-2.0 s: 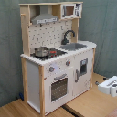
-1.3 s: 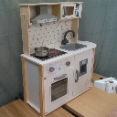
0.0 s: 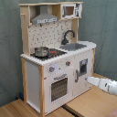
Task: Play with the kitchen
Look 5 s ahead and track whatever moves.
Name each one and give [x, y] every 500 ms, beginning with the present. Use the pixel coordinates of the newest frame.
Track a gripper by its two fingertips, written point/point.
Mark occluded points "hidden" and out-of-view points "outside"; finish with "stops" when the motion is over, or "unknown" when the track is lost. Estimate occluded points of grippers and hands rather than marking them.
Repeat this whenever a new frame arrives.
gripper: [86, 79]/[92, 81] [84, 78]/[89, 82] [83, 78]/[87, 84] [82, 78]/[86, 85] [80, 76]/[83, 84] [77, 70]/[80, 78] [76, 66]/[79, 74] [75, 68]/[77, 77] [74, 70]/[76, 78] [73, 69]/[74, 78] [70, 70]/[70, 79]

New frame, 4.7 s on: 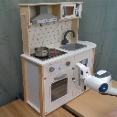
white toy oven door with window and gray handle: [59, 89] [59, 89] [59, 89] [59, 89] [59, 89] [60, 91] [62, 92] [63, 93] [64, 94] [65, 95] [65, 95]
gripper: [72, 69]/[73, 78] [68, 71]/[69, 80] [65, 72]/[66, 81] [63, 72]/[64, 81] [63, 76]/[63, 76] [65, 77]/[65, 77] [67, 78]/[67, 78] [68, 80]/[68, 80] [70, 81]/[70, 81] [71, 83]/[71, 83] [72, 80]/[71, 90]

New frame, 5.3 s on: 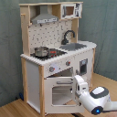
gripper: [72, 79]/[71, 88] [72, 77]/[71, 86] [72, 73]/[72, 83] [73, 71]/[73, 80] [73, 67]/[75, 76] [74, 64]/[76, 73] [74, 60]/[78, 68] [76, 55]/[81, 63] [78, 51]/[85, 59] [81, 48]/[88, 57] [84, 47]/[92, 54]

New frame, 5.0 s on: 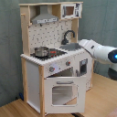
gripper: [84, 47]/[92, 54] [85, 46]/[95, 52] [85, 46]/[95, 51] [84, 50]/[95, 53] [82, 54]/[93, 56] [79, 56]/[90, 58] [77, 60]/[87, 62] [75, 64]/[85, 65] [73, 67]/[83, 68] [74, 72]/[83, 72] [79, 73]/[79, 73]

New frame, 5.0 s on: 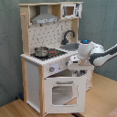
white toy oven door with window and gray handle: [65, 95] [65, 95] [65, 95] [65, 95] [65, 96] [65, 98] [65, 100] [65, 101] stops
gripper: [79, 73]/[79, 73] [79, 76]/[79, 76] [79, 79]/[79, 79] [79, 82]/[79, 82] [78, 84]/[78, 84] [79, 88]/[79, 88] [79, 92]/[79, 92] [72, 88]/[77, 89] [65, 81]/[75, 84] [63, 75]/[72, 79] [64, 71]/[73, 75]

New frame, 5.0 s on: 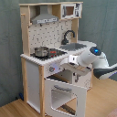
gripper: [64, 71]/[73, 75] [66, 66]/[75, 70] [69, 62]/[78, 66] [72, 60]/[81, 63] [75, 58]/[84, 60] [76, 57]/[85, 58] [78, 57]/[87, 57] [78, 57]/[86, 57] [79, 56]/[87, 56] [81, 54]/[89, 53] [82, 49]/[90, 48]

